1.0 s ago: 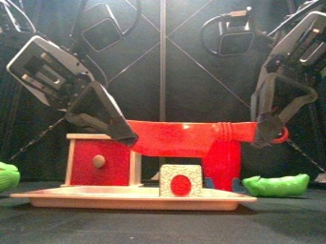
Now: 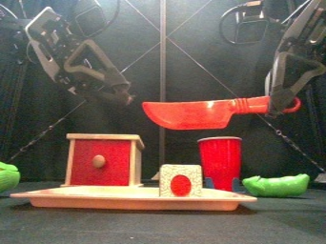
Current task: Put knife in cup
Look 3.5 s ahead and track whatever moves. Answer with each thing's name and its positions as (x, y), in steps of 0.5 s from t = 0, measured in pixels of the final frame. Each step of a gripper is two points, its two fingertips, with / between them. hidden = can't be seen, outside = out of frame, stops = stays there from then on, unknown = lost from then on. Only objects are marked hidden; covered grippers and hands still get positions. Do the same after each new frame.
red toy knife: (211, 112) (222, 101) (233, 90) (239, 80) (239, 89) (245, 106) (241, 119) (240, 124)
left gripper: (129, 86)/(132, 99) (113, 72)/(116, 85) (97, 58)/(100, 71) (96, 58)/(100, 72) (95, 60)/(98, 74) (94, 62)/(98, 76) stops
right gripper: (273, 115)/(269, 112) (269, 94)/(268, 91) (264, 73)/(267, 70) (265, 62)/(268, 60) (264, 67)/(268, 65) (270, 83)/(274, 80) (264, 95)/(268, 93) (258, 100)/(263, 97)

